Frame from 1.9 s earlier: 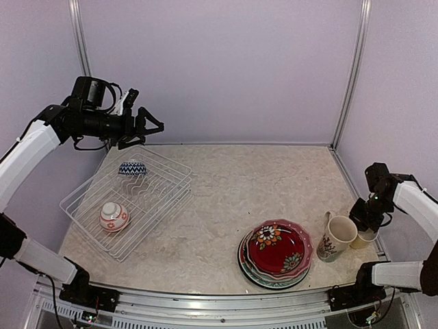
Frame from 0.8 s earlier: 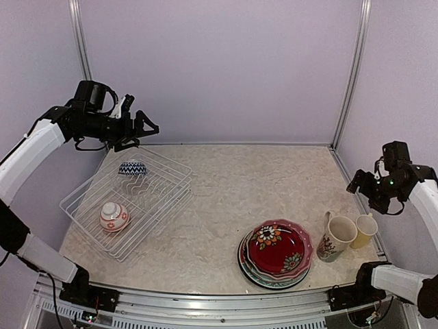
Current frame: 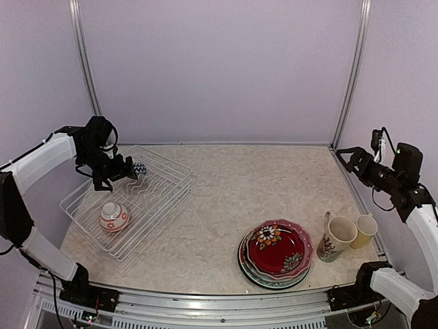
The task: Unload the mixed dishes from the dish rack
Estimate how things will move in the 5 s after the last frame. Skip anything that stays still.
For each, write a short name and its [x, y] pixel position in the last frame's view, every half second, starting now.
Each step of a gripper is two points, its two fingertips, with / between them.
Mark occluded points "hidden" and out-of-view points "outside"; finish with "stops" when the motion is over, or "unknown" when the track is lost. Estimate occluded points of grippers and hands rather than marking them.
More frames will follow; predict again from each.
white bowl with red pattern: [114, 217] [114, 217] [114, 217] [114, 217] [113, 215] [117, 200] [135, 174] [176, 168] [200, 171] [207, 174] [221, 177]
robot's left gripper: [113, 188]/[137, 178] [104, 207]/[127, 199] [100, 209]/[121, 202] [103, 210]/[118, 205] [105, 209]/[117, 206] [100, 194]/[113, 189] [119, 168]/[130, 160] [164, 160]/[174, 150] [189, 169]/[198, 160] [193, 166]/[201, 158] [173, 163]/[191, 148]
robot's right gripper: [337, 152]/[351, 164] [334, 156]/[347, 165] [333, 157]/[346, 166] [331, 156]/[344, 166] [330, 158]/[343, 168] [323, 160]/[336, 169] [270, 163]/[285, 170] [217, 163]/[225, 172] [212, 157]/[211, 165] [211, 165]/[211, 166] [216, 174]/[216, 175]

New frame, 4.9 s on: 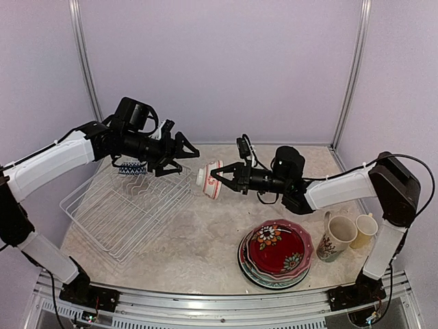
white bowl with red pattern: [211, 180] [254, 171] [309, 194] [313, 207] [311, 207] stops
robot's left gripper: [182, 168]/[198, 154] [152, 157]/[171, 142] [151, 163]/[171, 149] [148, 170]/[169, 157] [145, 171]/[167, 157] [126, 172]/[145, 152] [117, 180]/[127, 155] [122, 180]/[128, 157] [127, 179]/[133, 157] [127, 180]/[132, 161] [129, 175]/[132, 160]
robot's right gripper: [211, 174]/[212, 174] [246, 172]/[247, 172] [294, 194]/[295, 193] [298, 208]/[299, 207] [295, 210]/[302, 207] [291, 194]/[305, 190] [295, 189]/[310, 184] [297, 188]/[312, 183] [295, 189]/[309, 184] stops

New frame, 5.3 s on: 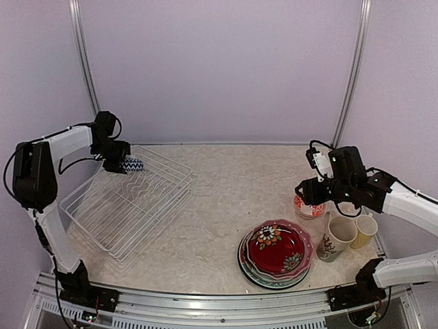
blue zigzag bowl: [130, 164] [141, 142] [176, 129] [213, 128] [226, 133] [231, 143] [246, 153] [280, 155] [302, 169] [312, 191] [313, 202]
robot's left gripper: [125, 172]/[130, 157] [129, 149]/[133, 130] [170, 129]/[174, 112] [205, 133]/[207, 117] [219, 137]/[219, 122] [221, 143]/[220, 126] [202, 159]/[210, 139] [181, 166]/[198, 151] [174, 166]/[192, 152] stops
robot's right gripper: [296, 190]/[311, 186] [288, 185]/[303, 183] [255, 156]/[264, 164] [239, 134]/[231, 150] [237, 130]/[231, 136] [237, 132]/[234, 135] [245, 145]/[244, 145] [273, 143]/[274, 143] [297, 181]/[299, 180] [298, 192]/[299, 192] [299, 204]/[301, 203]

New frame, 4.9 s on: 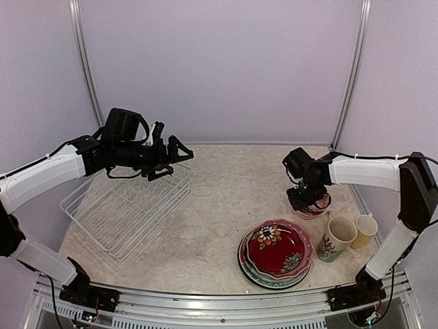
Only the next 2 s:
robot's left gripper: [173, 170]/[192, 156] [166, 164]/[187, 151] [140, 141]/[162, 129] [93, 114]/[112, 100] [49, 109]/[61, 91]
robot's right gripper: [299, 203]/[301, 203] [297, 203]/[305, 200] [300, 173]/[323, 167] [333, 131]/[358, 127] [354, 125]/[376, 121]

